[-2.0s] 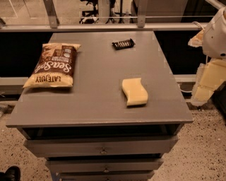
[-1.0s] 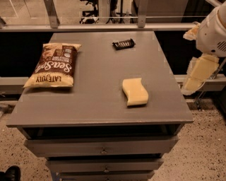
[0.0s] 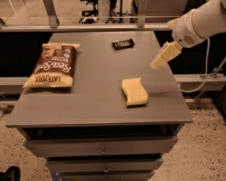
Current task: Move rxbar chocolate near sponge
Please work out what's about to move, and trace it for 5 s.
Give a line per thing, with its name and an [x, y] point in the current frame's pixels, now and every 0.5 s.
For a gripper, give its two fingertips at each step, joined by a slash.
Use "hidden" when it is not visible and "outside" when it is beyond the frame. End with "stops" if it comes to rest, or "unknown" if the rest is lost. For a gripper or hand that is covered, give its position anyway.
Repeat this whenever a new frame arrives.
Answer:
yellow-fingered robot gripper: [153, 66]/[168, 24] [151, 66]/[167, 25] [141, 60]/[162, 27] [132, 51]/[157, 27] [126, 48]/[151, 29] [124, 48]/[148, 31] [121, 47]/[142, 35] [124, 44]/[133, 38] [129, 42]/[129, 40] [131, 43]/[131, 41] [135, 45]/[135, 42]

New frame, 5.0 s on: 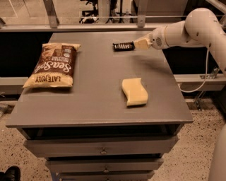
black rxbar chocolate bar: [124, 47] [124, 47] [124, 47] [124, 47] [124, 47] [124, 47] [123, 47] [126, 49] [132, 54] [141, 60] [153, 66]
yellow-fingered robot gripper: [135, 45]/[135, 42] [134, 47]/[138, 41] [129, 51]/[144, 36] [126, 53]/[147, 34] [123, 53]/[142, 36] [121, 51]/[134, 39] [124, 47]/[129, 42] [130, 46]/[132, 43] [138, 50]/[138, 47] [147, 55]/[147, 52] [159, 61]/[160, 58]

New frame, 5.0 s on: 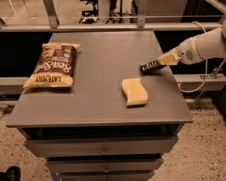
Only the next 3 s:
black rxbar chocolate bar: [153, 66] [153, 70] [147, 74] [145, 77] stops
yellow-fingered robot gripper: [159, 61]/[160, 58] [160, 65]/[160, 62] [153, 70]/[154, 67] [151, 71]/[152, 66] [148, 75]/[161, 57] [153, 73]/[175, 46] [163, 63]/[191, 33]

